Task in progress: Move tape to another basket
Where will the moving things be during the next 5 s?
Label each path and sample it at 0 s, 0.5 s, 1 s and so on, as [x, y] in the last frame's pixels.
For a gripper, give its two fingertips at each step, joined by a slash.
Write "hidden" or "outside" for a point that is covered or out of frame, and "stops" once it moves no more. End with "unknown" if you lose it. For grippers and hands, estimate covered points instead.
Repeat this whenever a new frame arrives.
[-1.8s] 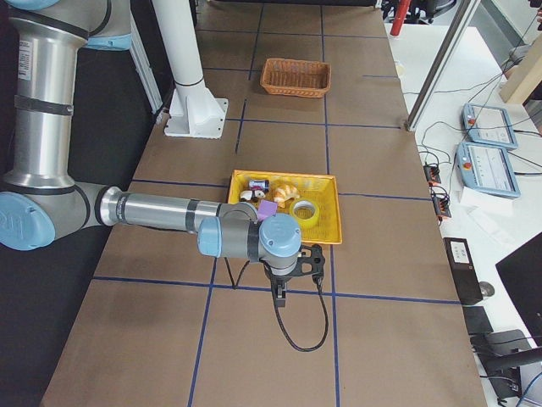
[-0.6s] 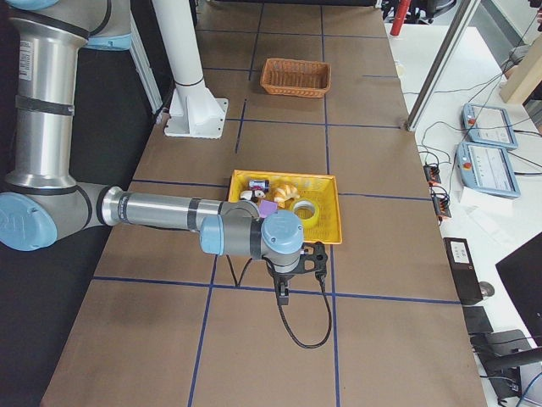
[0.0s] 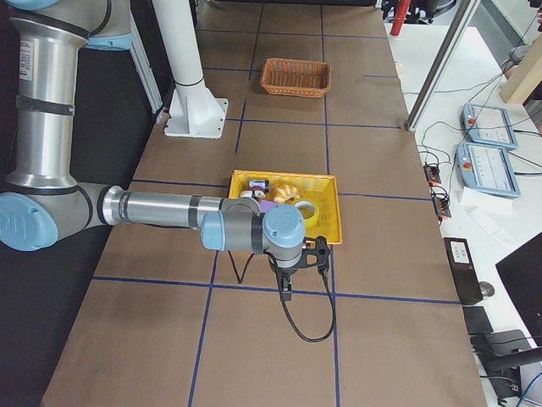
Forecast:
yellow tape roll: [304, 214] hidden hidden hidden [304, 214] [304, 214] [304, 214] [305, 213] [308, 202] [319, 173] [321, 139]
robot's right gripper: [284, 262]/[285, 293] [300, 238]/[304, 268] [308, 201]/[310, 228] [309, 195]/[311, 219] [310, 202]/[312, 224] [304, 208]/[306, 229] [305, 211]/[306, 232] [305, 217]/[306, 229] [308, 215]/[309, 219] [318, 186]/[319, 191] [320, 145]/[320, 150]

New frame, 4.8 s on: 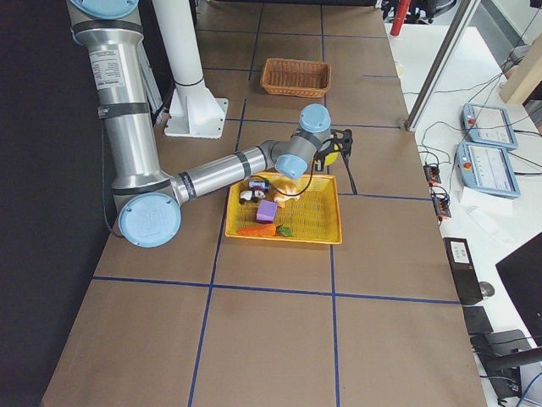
yellow tape roll: [325, 154] [313, 111] [301, 85] [291, 72] [280, 61] [269, 54] [264, 52] stops
robot's left gripper: outside [310, 11]/[309, 15] [307, 30]/[309, 28] [299, 39]/[305, 31] [285, 48]/[296, 34] [275, 52]/[286, 37] [269, 51]/[281, 36] [264, 52]/[277, 37] stops
robot's right gripper: [322, 160]/[322, 165] [312, 120]/[312, 124] [300, 94]/[299, 99] [293, 83]/[292, 87] [277, 70]/[276, 75] [265, 63]/[263, 68] [263, 63]/[261, 67] [262, 63]/[261, 67] stops

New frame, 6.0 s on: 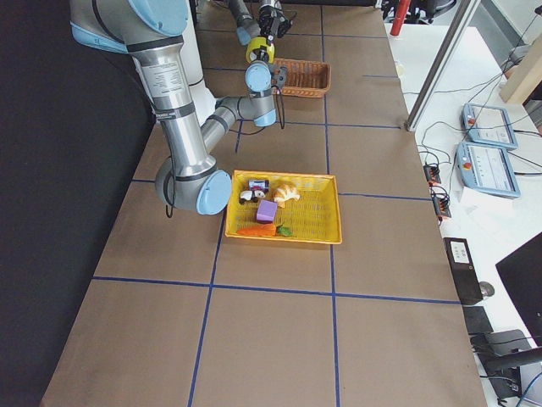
yellow tape roll: [260, 52] [268, 44] [277, 41] [284, 49] [291, 56] [297, 63] [296, 69] [295, 76] stops
robot's left gripper: [266, 48]/[269, 45] [268, 40]/[271, 37] [285, 36]/[288, 33] [295, 47]/[297, 45] [299, 59]/[301, 58] [299, 71]/[300, 71] [294, 81]/[295, 82] [295, 80]/[295, 82] [295, 74]/[295, 81] [294, 54]/[291, 64] [301, 32]/[297, 41]
robot's right gripper: [262, 54]/[257, 76] [262, 52]/[257, 74] [263, 53]/[258, 76] [285, 58]/[279, 81] [308, 80]/[304, 103] [316, 109]/[316, 130] [317, 126]/[321, 146] [315, 142]/[320, 162] [312, 150]/[318, 170] [307, 176]/[315, 197] [301, 221]/[312, 247]

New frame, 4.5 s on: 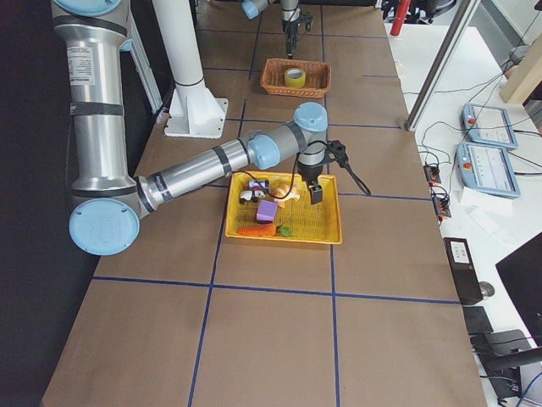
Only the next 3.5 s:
robot's left gripper: [294, 52]/[291, 62] [302, 30]/[298, 39] [312, 12]/[308, 19] outside/[311, 6] outside/[305, 3] stops
robot's right gripper: [306, 179]/[314, 199] [300, 225]/[311, 251] [287, 260]/[295, 290] [284, 263]/[288, 294] [292, 256]/[292, 287] stops

